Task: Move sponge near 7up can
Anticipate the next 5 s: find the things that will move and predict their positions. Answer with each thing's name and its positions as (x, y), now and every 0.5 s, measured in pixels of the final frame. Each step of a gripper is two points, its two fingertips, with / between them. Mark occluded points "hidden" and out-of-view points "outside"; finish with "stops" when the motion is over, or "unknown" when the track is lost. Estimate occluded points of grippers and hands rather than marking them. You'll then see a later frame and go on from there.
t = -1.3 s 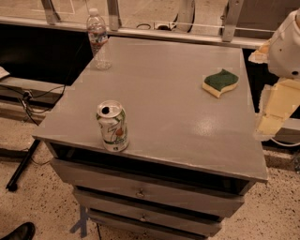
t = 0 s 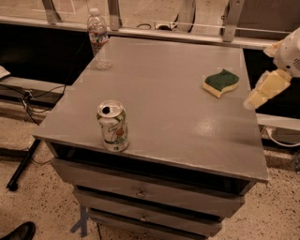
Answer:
green and yellow sponge: (220, 83) (220, 83) (220, 83) (221, 82) (221, 80) (221, 79) (218, 83) (202, 98) (182, 112) (169, 119) (160, 123)
robot gripper with yellow fingers: (247, 105)/(265, 51) (230, 99)/(254, 56) (215, 95)/(243, 64) (211, 90)/(238, 67) (211, 83)/(231, 68) (211, 82)/(228, 67) (211, 86)/(224, 68) (198, 104)/(203, 81) (181, 119)/(182, 92) (168, 127)/(167, 98) (159, 132)/(159, 102)

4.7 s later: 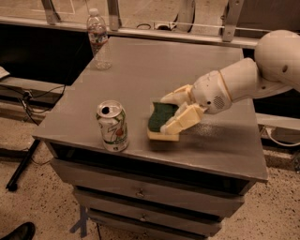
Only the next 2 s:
green and yellow sponge: (164, 121) (158, 124) (153, 126) (149, 129) (149, 130)
robot gripper with yellow fingers: (163, 130)/(162, 100) (157, 133)/(157, 103) (151, 135)/(151, 105) (149, 140)/(149, 105) (156, 148)/(154, 97)

